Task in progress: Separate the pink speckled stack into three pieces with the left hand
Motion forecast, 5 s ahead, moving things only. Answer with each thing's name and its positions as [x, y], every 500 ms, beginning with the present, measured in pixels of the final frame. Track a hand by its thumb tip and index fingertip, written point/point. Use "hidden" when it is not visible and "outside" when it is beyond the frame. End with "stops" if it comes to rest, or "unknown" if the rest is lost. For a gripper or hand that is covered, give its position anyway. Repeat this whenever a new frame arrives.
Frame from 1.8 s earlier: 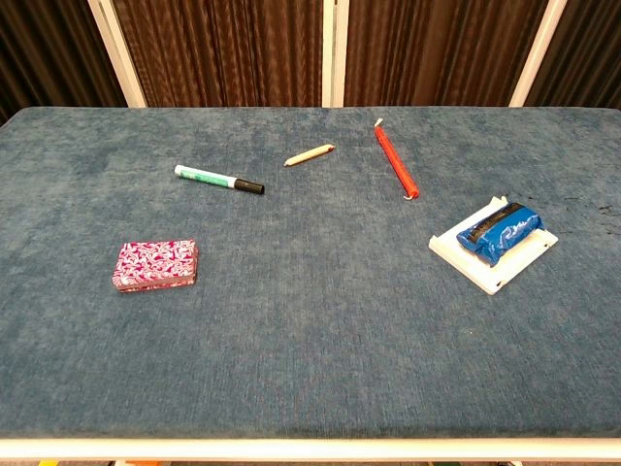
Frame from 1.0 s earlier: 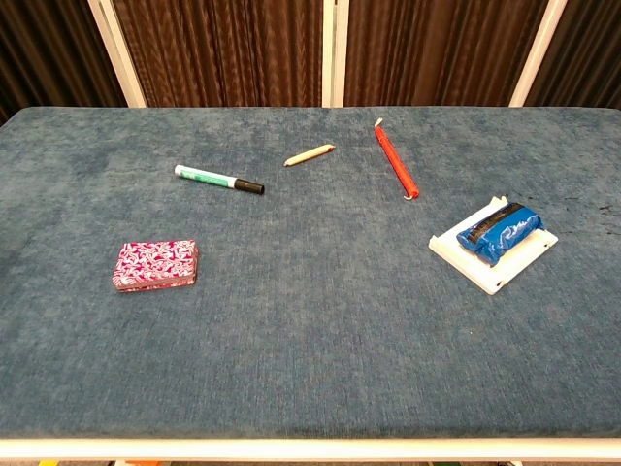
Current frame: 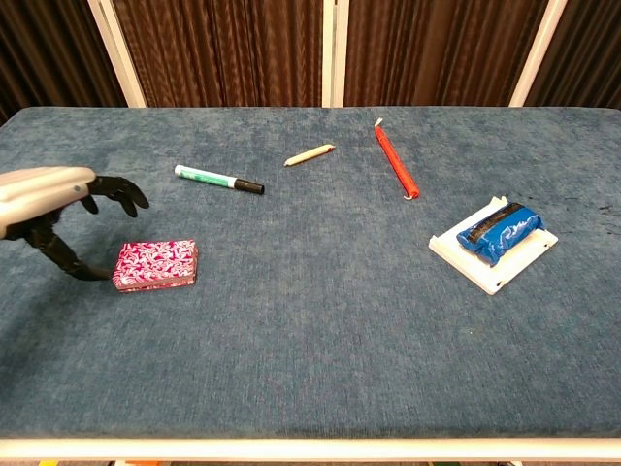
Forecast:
pink speckled card stack: [155, 263] [155, 263] [155, 263] [155, 263] [156, 262] [158, 259] [159, 254] [159, 247] [151, 225] [113, 203] [103, 205]
left robot hand: [112, 276]/[147, 206] [139, 276]/[166, 205] [149, 285]/[171, 214] [148, 288]/[167, 221] [149, 285]/[166, 224] [152, 282]/[165, 230] [153, 277]/[158, 236] [151, 269]/[153, 233] [143, 247]/[142, 213] [106, 224]/[102, 193] [90, 223]/[86, 181]

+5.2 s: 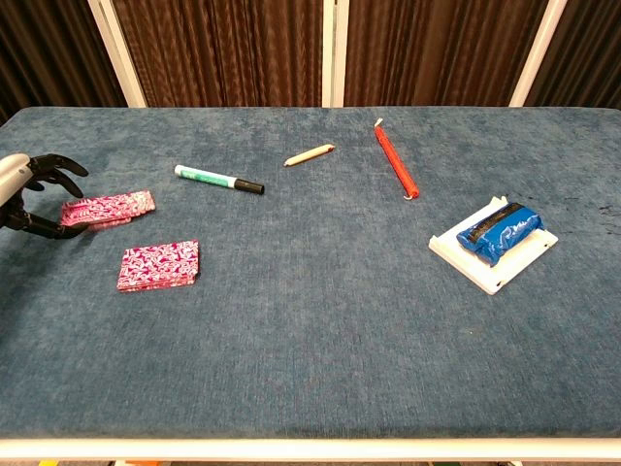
pink speckled card stack: [159, 266] [159, 266] [159, 266] [159, 266] [159, 266] [159, 266] [159, 265] [161, 261] [152, 250] [113, 235] [50, 259]
left robot hand: [88, 225]/[86, 175] [102, 225]/[104, 168] [143, 255]/[156, 193] [166, 279]/[178, 214] [164, 286]/[177, 222] [163, 285]/[174, 223] [163, 285]/[173, 224] [165, 281]/[172, 230] [156, 272]/[161, 233] [115, 257]/[120, 217] [54, 282]/[61, 239]

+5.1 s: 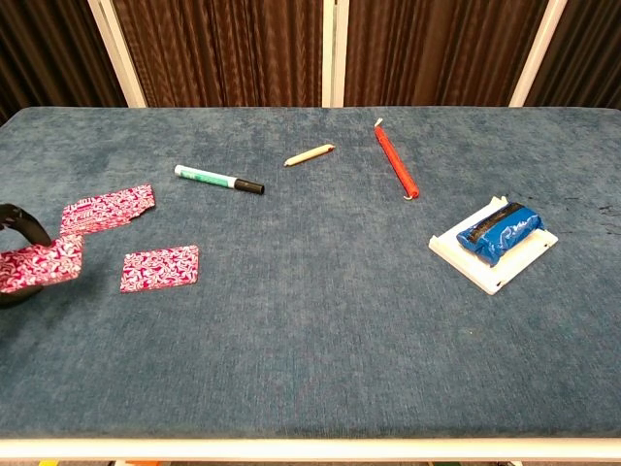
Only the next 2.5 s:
pink speckled card stack: [38, 264] [50, 286] [54, 292] stops
left robot hand: [42, 287]/[49, 244] [56, 309]/[65, 266] [56, 311]/[68, 255] [54, 308]/[70, 240] outside outside

